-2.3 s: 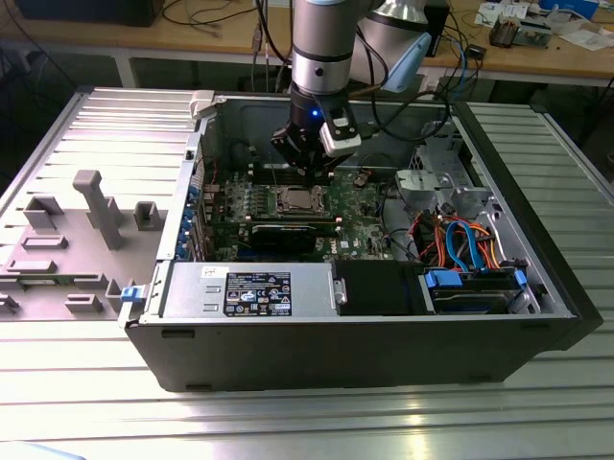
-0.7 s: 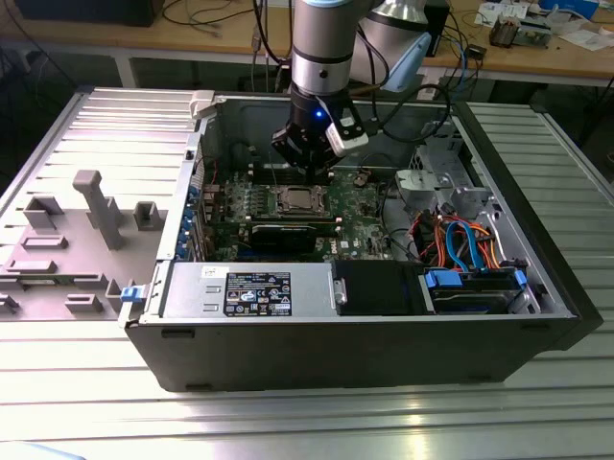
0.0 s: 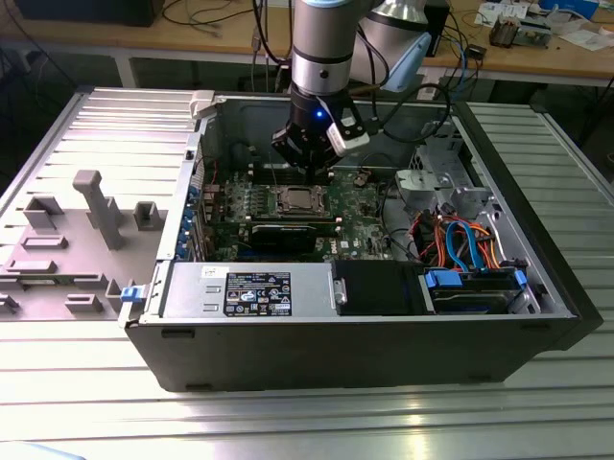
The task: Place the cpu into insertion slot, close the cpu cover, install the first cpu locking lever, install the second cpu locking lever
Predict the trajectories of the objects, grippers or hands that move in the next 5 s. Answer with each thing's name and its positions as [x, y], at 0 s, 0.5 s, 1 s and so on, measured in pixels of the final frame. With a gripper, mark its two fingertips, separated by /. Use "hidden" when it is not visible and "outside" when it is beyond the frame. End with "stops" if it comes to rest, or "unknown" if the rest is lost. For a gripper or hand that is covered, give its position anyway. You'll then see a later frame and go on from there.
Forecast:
gripper: [309, 183]/[309, 183] [309, 183]/[309, 183] [309, 183]/[309, 183] [309, 183]/[309, 183] [309, 183]/[309, 183] [306, 183]/[305, 183] [297, 183]/[297, 183] [292, 180]/[292, 180] [292, 174]/[292, 174] [293, 161]/[293, 161] [293, 160]/[293, 160]

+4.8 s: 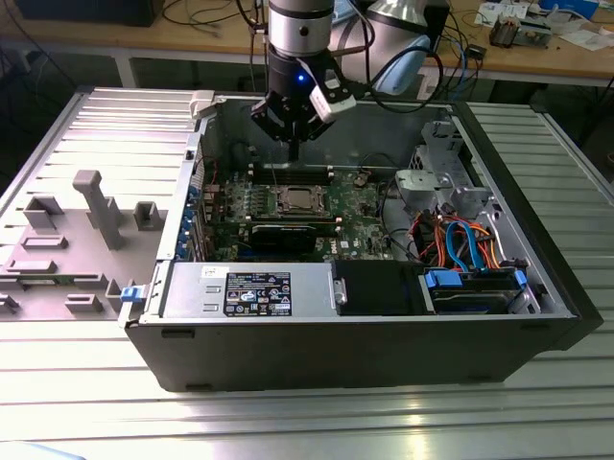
gripper: [293, 160]/[293, 160] [292, 160]/[291, 160] [285, 159]/[285, 159] [277, 159]/[277, 159] [273, 159]/[273, 159] [269, 159]/[269, 159] [264, 160]/[264, 160] [261, 160]/[261, 160] stops

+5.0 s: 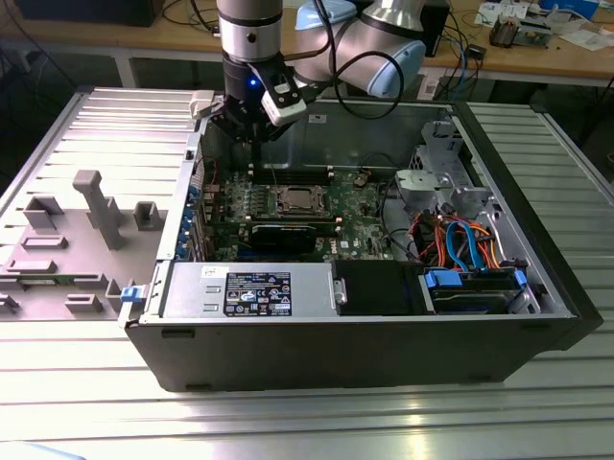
gripper: [257, 159]/[257, 159] [258, 159]/[258, 159] [265, 160]/[264, 160] [268, 160]/[268, 160] [270, 160]/[269, 160] [271, 160]/[270, 160] [272, 161]/[272, 161] [274, 161]/[274, 161] stops

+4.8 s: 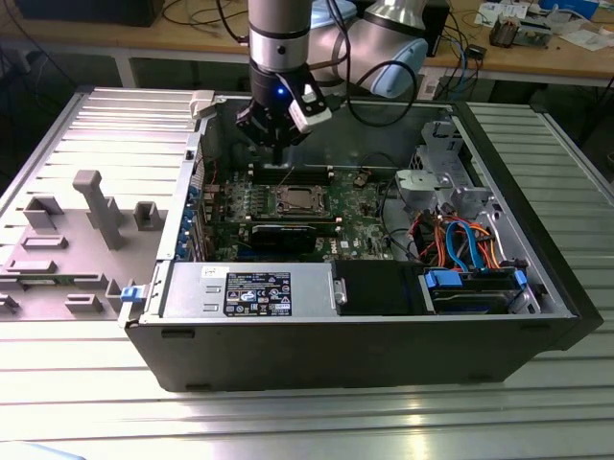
gripper: [278, 163]/[278, 163] [279, 163]/[279, 163] [279, 166]/[279, 166] [279, 168]/[279, 168] [279, 170]/[279, 170] [280, 171]/[280, 171] [281, 173]/[281, 173] [282, 174]/[282, 174] stops

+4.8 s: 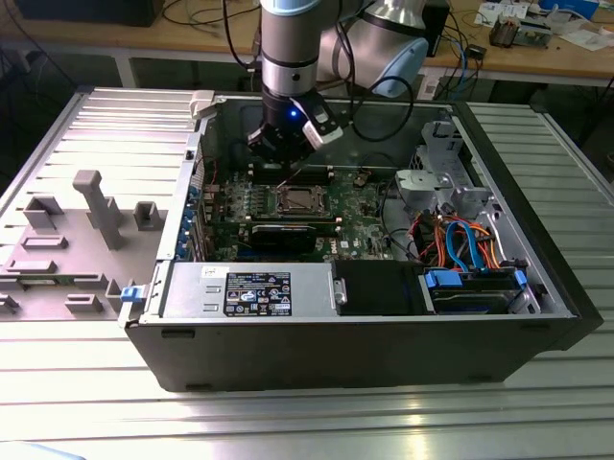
metal CPU locking lever: [290, 178] [293, 179] [296, 180] [298, 181] [299, 183] stops
gripper: [285, 177]/[285, 177] [287, 178]/[287, 178] [292, 179]/[292, 179] [296, 181]/[296, 181] [300, 182]/[300, 182] [305, 183]/[305, 183] [306, 184]/[306, 185] [308, 185]/[308, 185] [310, 185]/[310, 185] stops

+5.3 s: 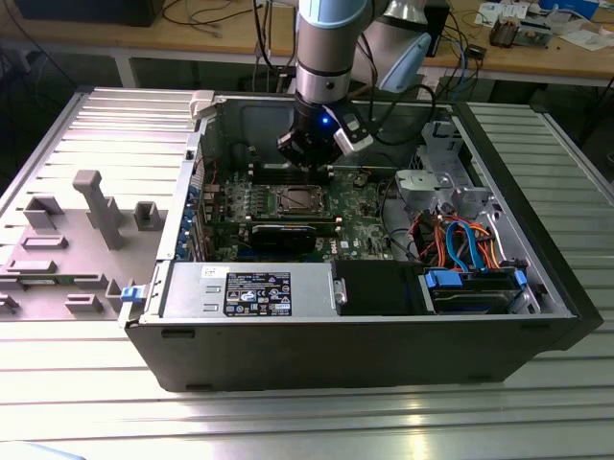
gripper: [311, 179]/[310, 179] [311, 184]/[311, 184] [312, 190]/[311, 190] [312, 197]/[312, 197] [313, 204]/[313, 204] [314, 204]/[314, 204] [315, 197]/[315, 197] [316, 190]/[315, 190] stops

